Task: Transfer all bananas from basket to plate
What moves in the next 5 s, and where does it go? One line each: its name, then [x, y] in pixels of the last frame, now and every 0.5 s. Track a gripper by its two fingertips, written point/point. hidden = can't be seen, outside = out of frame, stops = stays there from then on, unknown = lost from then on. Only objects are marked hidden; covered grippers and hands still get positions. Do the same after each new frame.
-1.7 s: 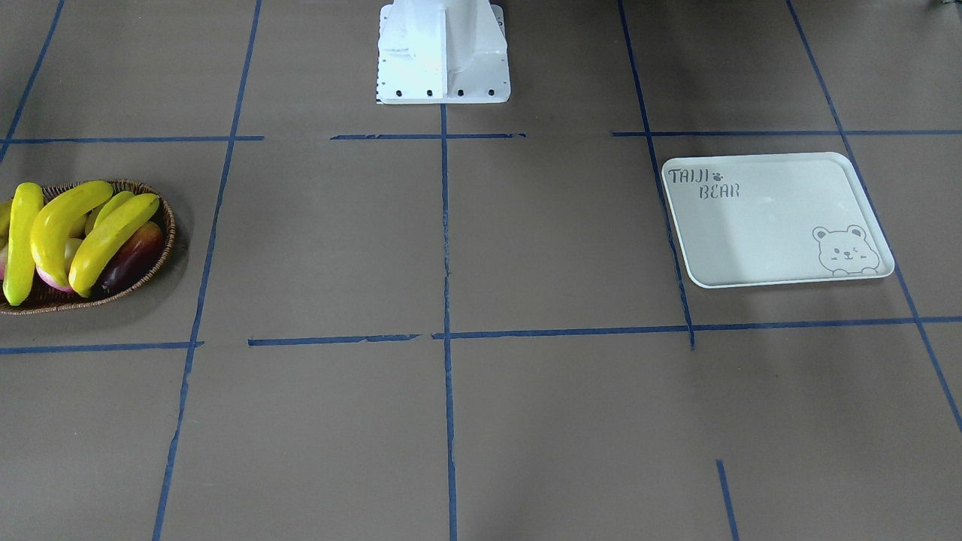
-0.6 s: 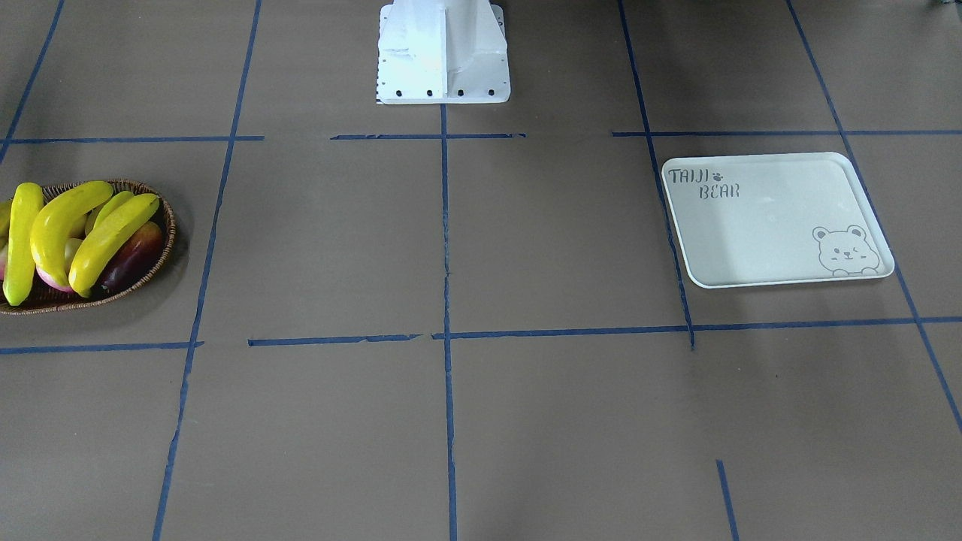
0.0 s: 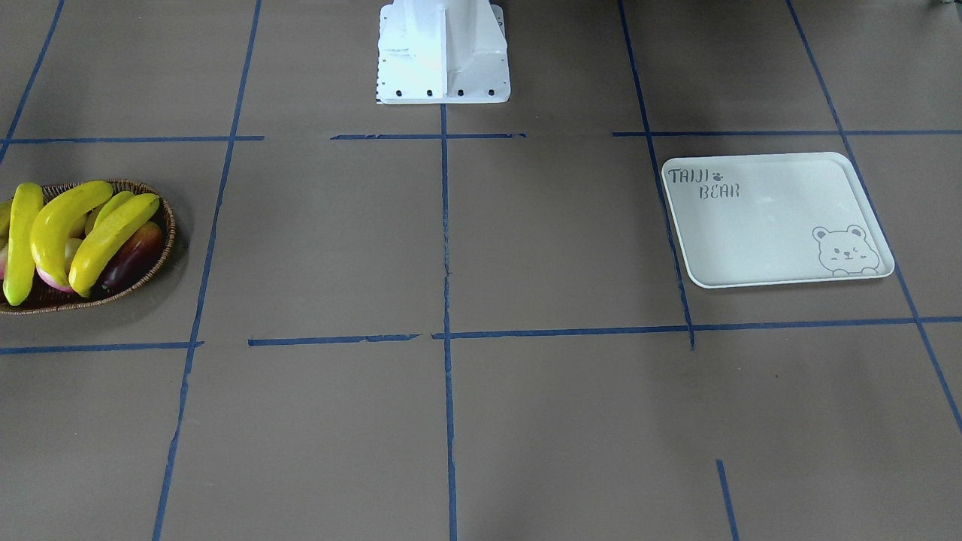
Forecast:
yellow banana: [110, 240] [110, 240] [110, 240] [110, 240] [110, 240] [110, 240] [110, 240] [110, 240] [154, 231] [202, 220] [252, 212]
robot's right gripper: outside outside [84, 247]/[19, 238] [124, 258]/[64, 242] [135, 253]/[75, 237] [131, 257]/[72, 241] [127, 263]/[76, 247] [125, 266]/[82, 253] [120, 261]/[93, 254] [143, 235]/[117, 229] [255, 233]/[235, 225]

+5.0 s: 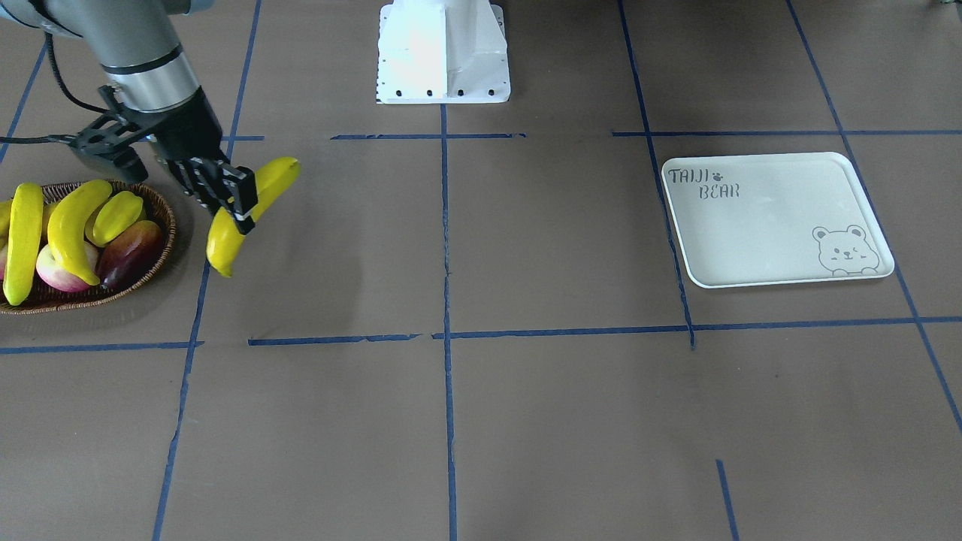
yellow banana: [246, 210] [320, 226] [394, 241] [455, 244] [501, 232] [547, 219] [562, 208] [571, 200] [573, 199] [574, 201] [597, 204]
robot's left gripper: outside outside/[940, 211] [901, 226]/[843, 204] [777, 210]/[728, 174] [689, 216]/[648, 170] [649, 203]/[612, 156] [631, 193]/[595, 145] [611, 183]/[577, 135] [597, 175]/[575, 146] [591, 170]/[577, 151] [595, 170]/[581, 151]
robot's right gripper: [244, 232]/[223, 224] [346, 249]/[330, 241] [405, 269]/[390, 260] [454, 280]/[441, 271] [509, 271]/[495, 263] [551, 243]/[533, 238] [572, 224]/[553, 221] [577, 221]/[558, 219] [579, 219]/[560, 217] [586, 211]/[552, 210] [590, 202]/[544, 205]

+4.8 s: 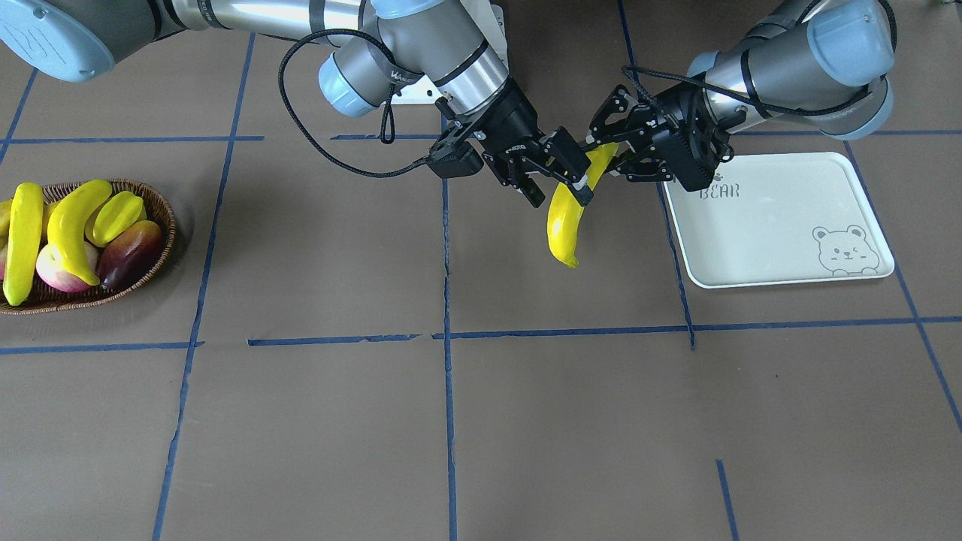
yellow banana: [574, 201] [636, 209] [697, 216] [758, 226] [803, 232] [814, 223] [823, 215] [820, 213] [816, 211] stops
robot's left gripper: [592, 170]/[578, 152] [612, 171]/[598, 154] [694, 181]/[678, 169] [754, 197]/[736, 191] [809, 198]/[788, 194] [834, 183]/[814, 178] [835, 184]/[810, 177] [843, 185]/[796, 170] [861, 210]/[809, 197] [869, 221]/[815, 209] [868, 222]/[814, 210]
robot's right gripper: [590, 204]/[545, 206] [571, 209]/[523, 210] [489, 224]/[435, 221] [406, 219]/[347, 216] [334, 219]/[268, 216] [269, 225]/[199, 227] [234, 230]/[163, 234] [227, 231]/[156, 235] [183, 235]/[108, 247] [108, 232]/[31, 250] [91, 241]/[17, 255]

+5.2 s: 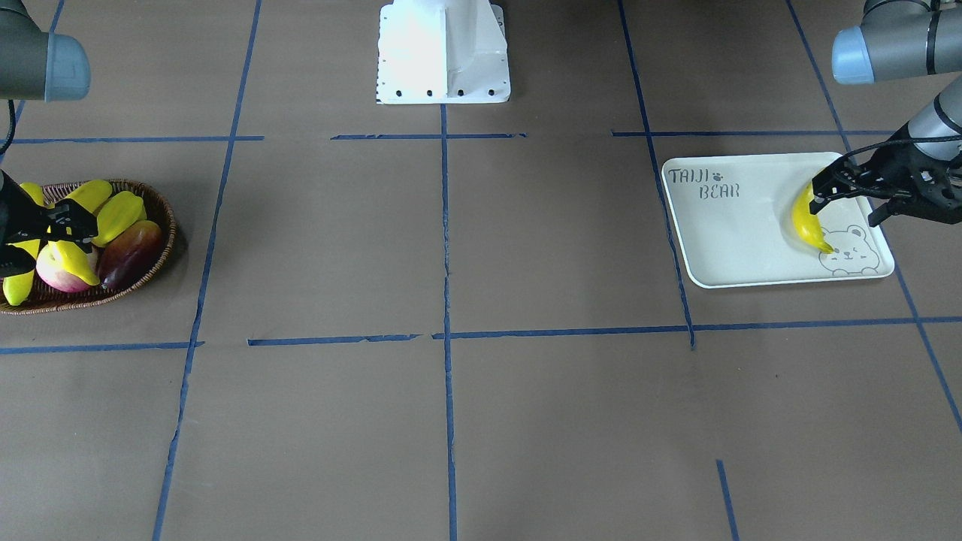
curved yellow banana: [72, 227] [72, 227] [72, 227] [72, 227] [72, 227] [72, 227] [72, 227] [72, 227] [107, 225] [146, 223] [184, 221]
robot's left gripper: [868, 222]/[814, 210] [868, 222]/[814, 210] [868, 222]/[814, 210] [868, 222]/[814, 210] [868, 222]/[814, 211] [868, 222]/[814, 210] [868, 222]/[813, 210] [868, 222]/[813, 210] [868, 222]/[813, 210] [866, 223]/[812, 211] [851, 229]/[796, 221]
robot's right gripper: [88, 248]/[16, 262] [93, 252]/[24, 266] [99, 246]/[32, 261] [105, 242]/[44, 256] [102, 241]/[47, 254] [99, 242]/[52, 253] [94, 243]/[60, 251] [92, 243]/[62, 250] [94, 212]/[62, 219] [109, 197]/[76, 202] [179, 231]/[148, 233]

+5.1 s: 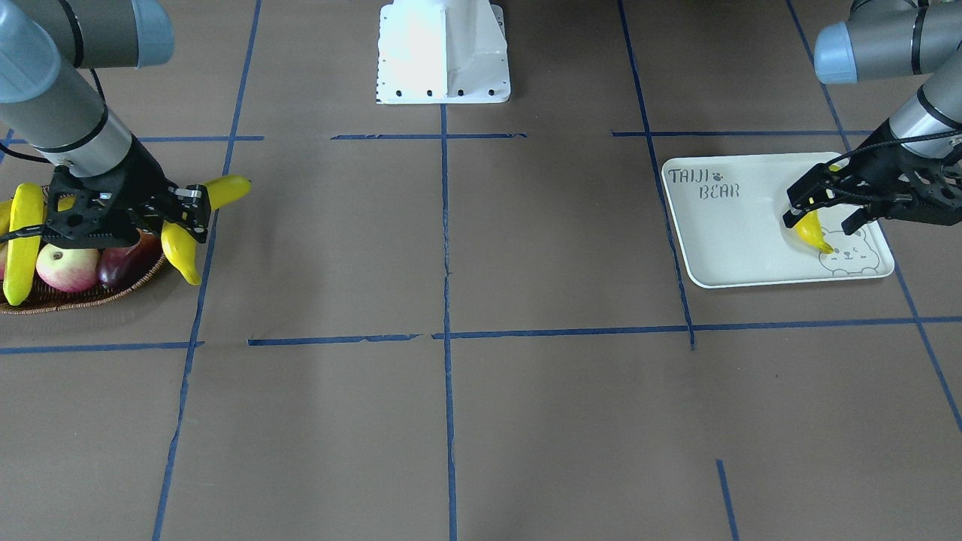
curved yellow banana: [192, 221] [236, 222] [280, 224] [324, 225] [358, 216] [385, 207] [410, 198] [435, 189] [459, 180] [473, 175] [478, 172]
robot's left gripper: [843, 230]/[789, 222] [748, 215]/[697, 207] [660, 199]/[609, 181] [608, 185]/[562, 154] [578, 179]/[538, 137] [558, 170]/[527, 119] [543, 165]/[515, 111] [533, 166]/[506, 112] [531, 166]/[504, 113] [528, 164]/[501, 110] [522, 160]/[496, 107]
robot's right gripper: [202, 238]/[173, 239] [270, 251]/[246, 252] [314, 252]/[290, 252] [342, 245]/[317, 246] [367, 236]/[342, 238] [385, 232]/[360, 235] [411, 219]/[386, 222] [443, 210]/[418, 213] [470, 201]/[444, 204] [485, 196]/[459, 199] [488, 195]/[462, 198]

